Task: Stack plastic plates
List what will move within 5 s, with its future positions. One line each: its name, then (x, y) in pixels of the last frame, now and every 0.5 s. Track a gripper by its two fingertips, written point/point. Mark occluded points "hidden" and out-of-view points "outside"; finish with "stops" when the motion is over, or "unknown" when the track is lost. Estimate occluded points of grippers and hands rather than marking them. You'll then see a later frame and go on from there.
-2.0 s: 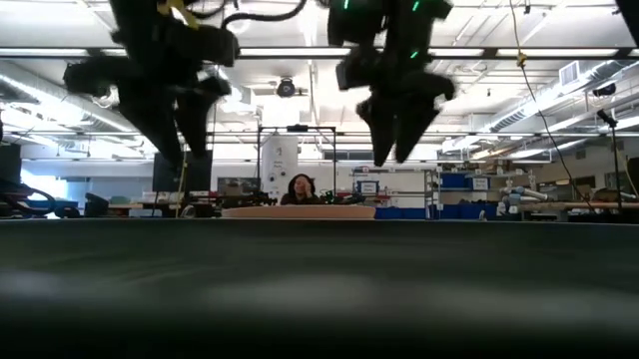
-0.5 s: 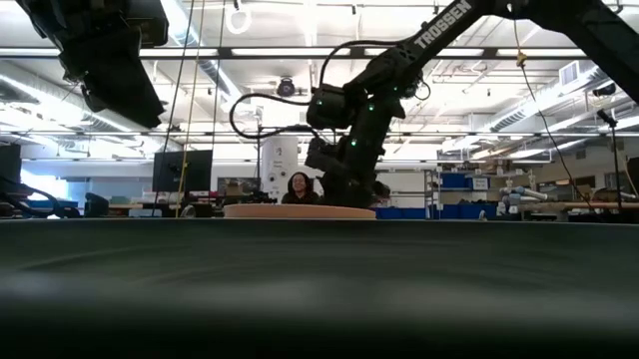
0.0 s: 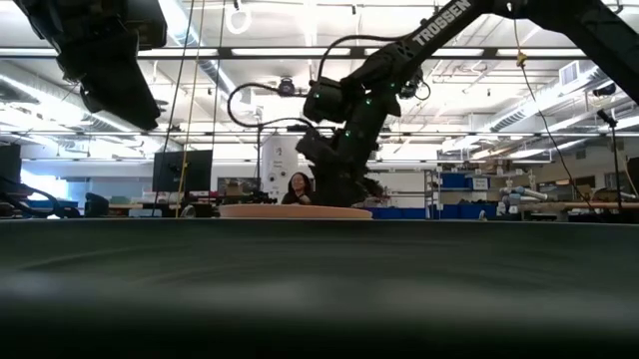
salmon pink plate: (295, 215) (295, 215) (284, 214) (287, 208) (322, 199) (395, 185) (452, 171) (507, 164) (496, 204) (504, 213) (465, 216)
pale grey-green plate: hidden hidden hidden hidden (326, 212) (399, 195) (456, 180) (511, 173) (501, 210) (507, 217) hidden
shiny green plate: hidden hidden hidden hidden hidden (399, 179) (456, 165) (509, 157) hidden hidden hidden
robot's left gripper: (155, 129)/(156, 116) (154, 131)/(154, 120) (158, 120)/(158, 105) (198, 1)/outside outside outside outside outside outside outside outside
robot's right gripper: (313, 215)/(325, 222) (322, 227)/(334, 231) (315, 230)/(326, 234) (329, 232)/(333, 233) (350, 194)/(352, 196) (425, 155)/(427, 155) (482, 147)/(485, 148) (560, 155)/(564, 156) (549, 207)/(553, 209) (554, 208)/(567, 213) (508, 185)/(529, 200)

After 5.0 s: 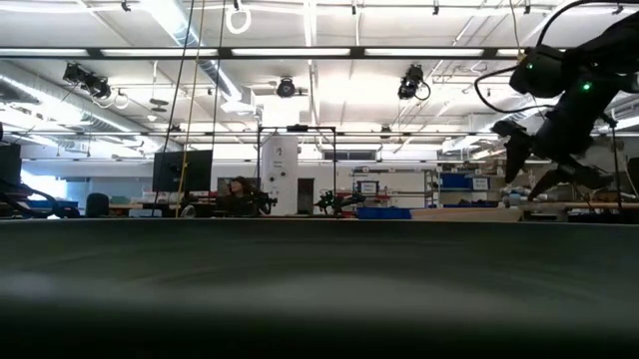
salmon pink plate: (465, 216) (465, 216) (465, 216) (465, 216) (465, 216) (465, 216) (466, 214) (465, 211) (447, 199) (401, 154) (360, 64)
pale grey-green plate: hidden hidden hidden hidden hidden hidden hidden (465, 219) (447, 206) (402, 161) (362, 75)
glossy cream plate: hidden hidden hidden hidden hidden hidden hidden hidden hidden (405, 169) (368, 88)
robot's right gripper: (508, 185)/(529, 200) (485, 173)/(507, 186) (505, 167)/(507, 169) (514, 213)/(501, 205) (505, 210)/(492, 203) (512, 216)/(497, 210) (501, 239)/(487, 232) (478, 238)/(471, 233) (482, 232)/(479, 229) (443, 162)/(439, 160) (454, 91)/(444, 87)

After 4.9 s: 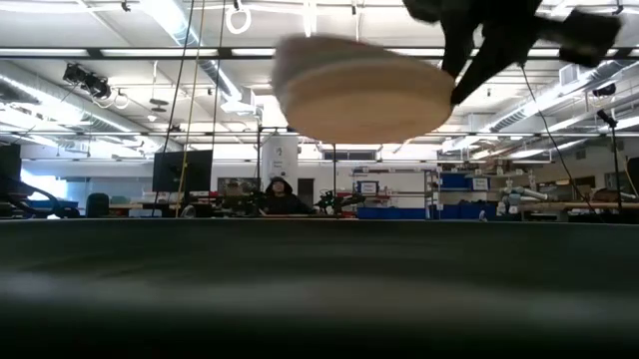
salmon pink plate: (361, 78) (354, 10) (310, 70) (270, 30) (270, 90) (266, 96) (263, 99) (258, 97) (253, 96) (255, 90) (267, 77)
pale grey-green plate: (362, 88) (359, 22) (319, 100) (280, 85) (275, 150) (271, 159) (268, 165) (265, 167) (262, 169) (265, 166) (277, 156)
glossy cream plate: (368, 102) (367, 35) (334, 140) (295, 155) (280, 219) (276, 235) (272, 244) (265, 243) (259, 243) (258, 242) (268, 240)
dark teal deep plate: (319, 294) (319, 294) (319, 294) (295, 297) (288, 297) (288, 297) (284, 297) (277, 297) (269, 296) (268, 297) (278, 298)
robot's left gripper: outside outside outside outside outside outside outside (52, 77)/(29, 38) (79, 132)/(54, 94) (104, 183)/(90, 162) (107, 181)/(89, 157)
robot's right gripper: (448, 105)/(439, 102) (535, 61)/(520, 53) outside/(634, 134) (538, 181)/(510, 170) (553, 147)/(475, 127) outside/(529, 118) outside/(589, 37) outside/(509, 54) outside outside outside/(623, 51)

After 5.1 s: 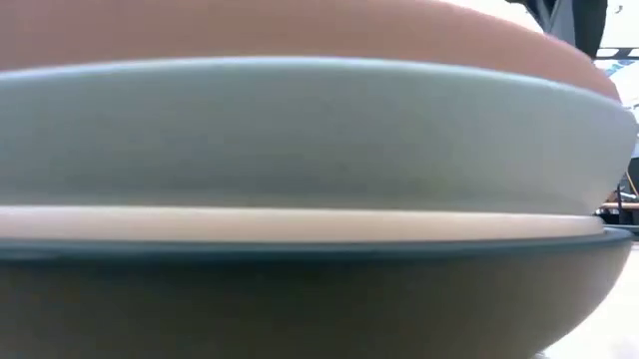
salmon pink plate: (270, 75) (270, 75) (270, 75) (270, 75) (270, 75) (265, 87) (240, 147) (402, 144) (597, 120) hidden hidden
pale grey-green plate: (280, 155) (280, 155) (280, 155) (280, 155) (280, 155) (274, 162) (247, 197) (408, 171) hidden hidden hidden
glossy cream plate: (270, 239) (270, 239) (270, 239) (270, 239) (270, 239) (266, 239) (248, 239) (412, 191) hidden hidden hidden
dark teal deep plate: (280, 298) (280, 298) (280, 298) (280, 298) (280, 298) (275, 297) (254, 292) (417, 218) hidden hidden hidden
robot's left gripper: (97, 141)/(75, 103) outside outside outside outside outside outside outside outside outside outside
robot's right gripper: outside/(601, 74) outside/(510, 17) outside/(611, 45) outside/(506, 66) outside/(519, 169) (572, 252)/(428, 188) (579, 303)/(489, 259) (596, 179)/(552, 166) outside outside outside

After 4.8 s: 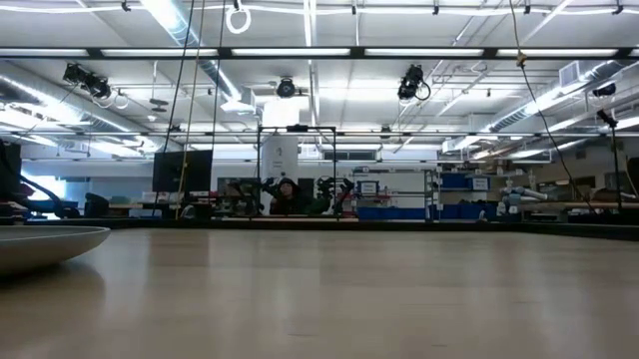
robot's left gripper: outside outside outside outside outside outside outside (265, 20)/outside outside outside (268, 2)/outside
robot's right gripper: outside outside outside/(637, 229) (539, 172)/(499, 173) (619, 115)/(580, 123) (502, 1)/(502, 31) (541, 110)/(554, 130) outside (518, 149)/(547, 180) (487, 161)/(530, 190) (457, 137)/(505, 177)

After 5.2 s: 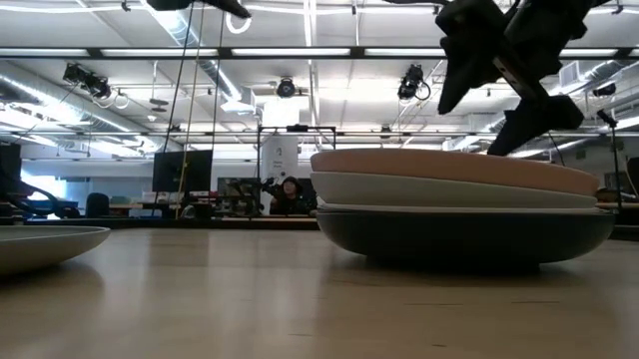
robot's left gripper: (248, 17)/outside (260, 44)/outside (226, 49)/outside (220, 55)/(271, 6) (204, 90)/(264, 45) (216, 53)/outside (240, 75)/(309, 1) (298, 77)/outside (203, 125)/(274, 63) (241, 140)/(310, 39) (201, 83)/outside
robot's right gripper: (441, 118)/(489, 162) (443, 123)/(483, 162) (483, 87)/(514, 135) (517, 61)/(552, 123) (522, 79)/(562, 140) (501, 93)/(536, 146) (549, 116)/(594, 158) (523, 186)/(595, 233) (527, 189)/(598, 233) (459, 177)/(509, 217) (442, 190)/(481, 221)

